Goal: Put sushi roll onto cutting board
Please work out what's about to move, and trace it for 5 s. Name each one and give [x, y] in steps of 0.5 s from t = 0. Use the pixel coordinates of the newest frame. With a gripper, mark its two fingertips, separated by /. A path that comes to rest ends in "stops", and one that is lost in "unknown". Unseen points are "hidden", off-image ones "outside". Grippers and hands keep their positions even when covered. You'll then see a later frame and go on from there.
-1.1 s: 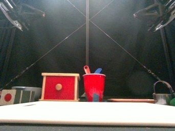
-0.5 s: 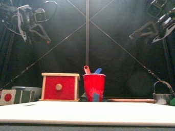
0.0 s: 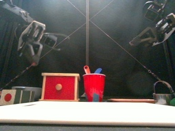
toy sushi roll: [17, 97] [17, 97] [17, 97] [23, 87] [29, 76] [42, 70] [80, 80] [91, 88] [94, 94] [96, 97] [96, 97]
robot's left gripper: [36, 59]/[36, 59] [20, 73]/[25, 72] [14, 79]/[31, 76] [11, 87]/[28, 87] [11, 83]/[25, 82] [35, 60]/[49, 55] [71, 72]/[88, 67] [79, 79]/[99, 77] [76, 79]/[101, 77] [80, 53]/[97, 47] [72, 42]/[77, 33]
robot's right gripper: [133, 42]/[133, 42] [133, 44]/[133, 44] [133, 45]/[133, 45] [134, 45]/[133, 45] [134, 46]/[134, 46] [134, 46]/[134, 46] [136, 48]/[136, 48] [140, 54]/[140, 54] [140, 55]/[140, 55] [141, 56]/[141, 56] [141, 51]/[140, 51]

